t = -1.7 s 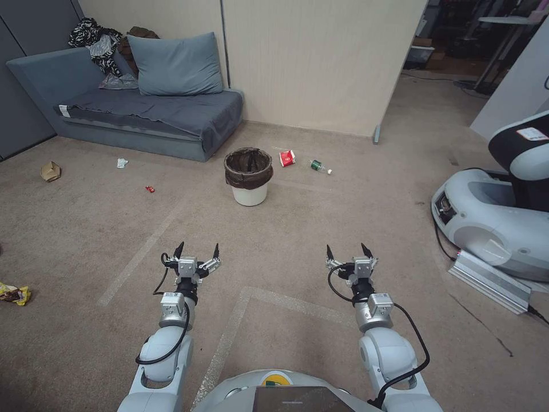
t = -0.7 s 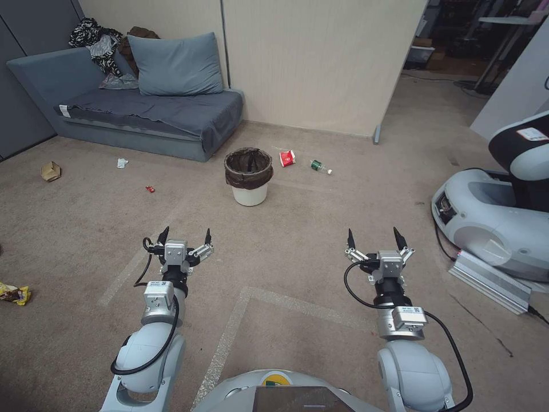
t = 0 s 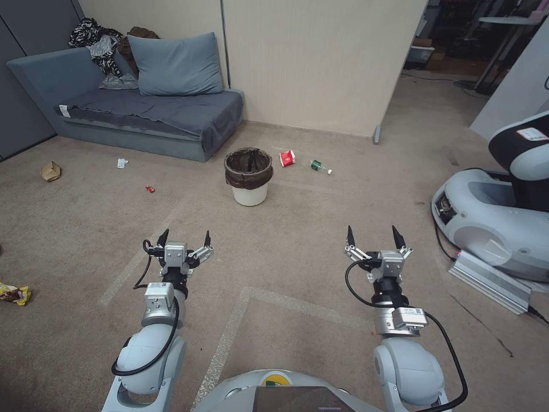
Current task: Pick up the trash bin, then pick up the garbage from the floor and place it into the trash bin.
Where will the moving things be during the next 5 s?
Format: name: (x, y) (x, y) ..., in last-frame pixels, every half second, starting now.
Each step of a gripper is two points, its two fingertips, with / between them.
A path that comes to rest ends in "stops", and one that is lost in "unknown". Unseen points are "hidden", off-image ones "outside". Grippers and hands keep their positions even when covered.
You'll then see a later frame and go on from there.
white trash bin with dark liner: (249, 176) (248, 182) (247, 188) (246, 204) (242, 237) (241, 258) stops
clear plastic bottle with green label: (320, 167) (322, 171) (323, 176) (327, 189) (335, 212) (340, 227) stops
crushed red paper cup: (287, 158) (288, 162) (289, 167) (290, 177) (293, 198) (295, 211) stops
robot's left gripper: (171, 229)/(210, 230) (170, 229)/(210, 230) (171, 230)/(210, 231) (172, 230)/(211, 232) (172, 231)/(211, 232) (172, 231)/(211, 232) (174, 229)/(212, 230) (194, 241)/(226, 237) (194, 248)/(222, 240) stops
robot's right gripper: (392, 227)/(350, 226) (390, 227)/(349, 227) (387, 228)/(346, 229) (385, 228)/(344, 230) (384, 229)/(343, 231) (386, 227)/(344, 229) (386, 227)/(345, 229) (384, 226)/(342, 228) stops

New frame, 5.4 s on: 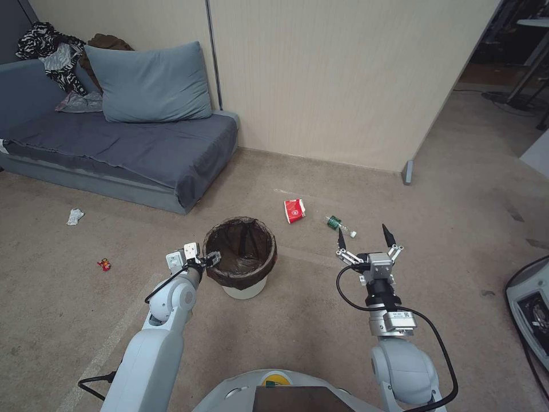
clear plastic bottle with green label: (340, 226) (341, 226) (341, 227) (341, 226) (340, 228) (342, 233) (343, 239) (344, 243) stops
crushed red paper cup: (295, 211) (296, 211) (296, 211) (296, 211) (295, 213) (296, 218) (296, 222) (297, 226) stops
robot's left gripper: (200, 255)/(221, 249) (211, 257)/(217, 256) (214, 261)/(215, 260) (208, 262)/(209, 261) (201, 243)/(201, 243) (200, 238)/(200, 238) (201, 239)/(202, 239) (202, 238)/(202, 238) (203, 239)/(203, 239) (208, 234)/(208, 234) (213, 235)/(213, 235)
robot's right gripper: (381, 225)/(340, 229) (382, 225)/(340, 228) (381, 225)/(340, 229) (378, 222)/(336, 227) (377, 221)/(336, 226) (376, 222)/(336, 226) (376, 223)/(335, 227) (375, 223)/(335, 228) (373, 221)/(333, 226) (369, 215)/(336, 220) (365, 221)/(336, 227)

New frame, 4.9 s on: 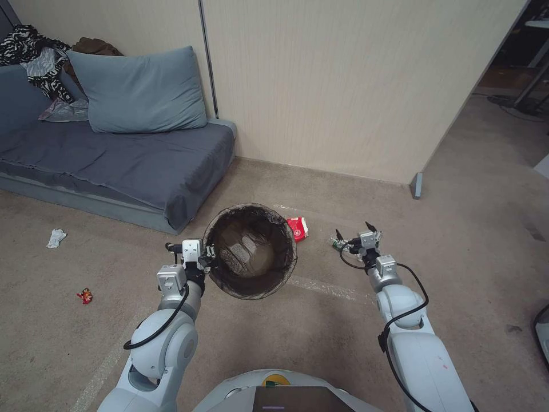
robot's right gripper: (366, 218)/(336, 224) (363, 232)/(338, 244) (363, 236)/(341, 250) (364, 240)/(343, 252) (365, 244)/(344, 254) (362, 237)/(341, 247) (358, 241)/(338, 249) (362, 247)/(341, 251) (356, 249)/(339, 251) (350, 250)/(345, 251) (350, 246)/(346, 247)

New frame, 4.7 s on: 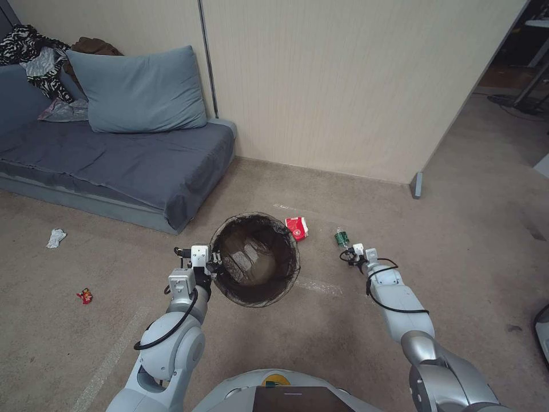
white trash bin with dark liner: (255, 260) (255, 261) (258, 263) (266, 267) (274, 269) (274, 268) (274, 267) (270, 266) (263, 262) (255, 258) (250, 256)
clear plastic bottle with green label: (344, 243) (348, 234) (348, 212) (327, 191) (287, 201) (272, 227) (266, 256) (260, 271) (251, 267) (243, 264) (238, 260)
robot's left gripper: (219, 242)/(219, 242) (219, 242)/(219, 242) (221, 244)/(222, 244) (231, 250)/(232, 250) (239, 250)/(240, 250) (241, 249)/(241, 249) (241, 249)/(241, 249) (240, 247)/(240, 247) (234, 246)/(234, 246) (220, 242)/(220, 242) (215, 240)/(215, 240)
robot's right gripper: (350, 250)/(346, 251) (352, 241)/(348, 242) (359, 226)/(354, 227) (338, 199)/(332, 201) (297, 217)/(291, 221) (282, 232)/(277, 237) (280, 246)/(266, 258) (288, 245)/(264, 267) (322, 205)/(288, 224) (360, 218)/(323, 223) (365, 237)/(329, 238)

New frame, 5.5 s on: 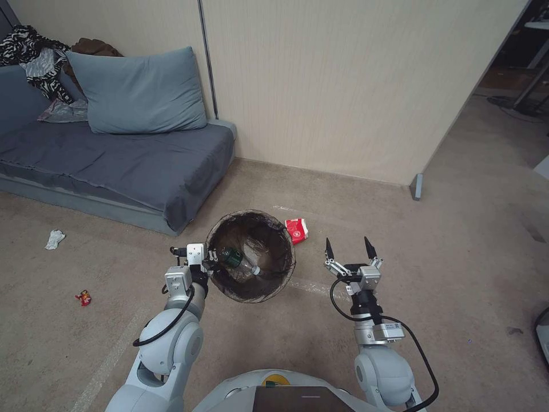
crushed red paper cup: (296, 231) (299, 251) (302, 262) (302, 262) (302, 262) (302, 262) (303, 261) (303, 260) (304, 259) (307, 256) (314, 237)
robot's right gripper: (365, 238)/(328, 239) (360, 238)/(325, 239) (358, 235)/(323, 238) (343, 226)/(313, 230) (331, 234)/(305, 238) (321, 238)/(298, 241) (314, 249)/(293, 253) (315, 254)/(300, 256) (310, 253)/(307, 253) (310, 252)/(309, 252) (317, 236)/(316, 236)

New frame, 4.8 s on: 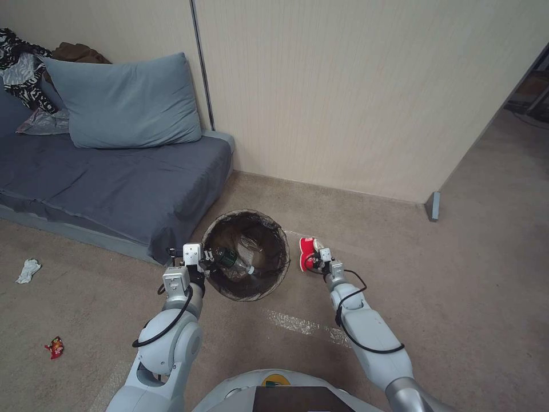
crushed red paper cup: (310, 254) (321, 211) (306, 200) (275, 212) (250, 232) (247, 263) (255, 257) (252, 260) (250, 257) (249, 255) (253, 259)
robot's right gripper: (313, 246)/(312, 247) (326, 211)/(325, 211) (327, 172)/(326, 173) (285, 201)/(283, 202) (260, 227)/(259, 228) (258, 240)/(252, 245) (269, 236)/(246, 254) (298, 210)/(263, 229) (359, 223)/(321, 226) (360, 234)/(324, 236) (357, 231)/(322, 234)

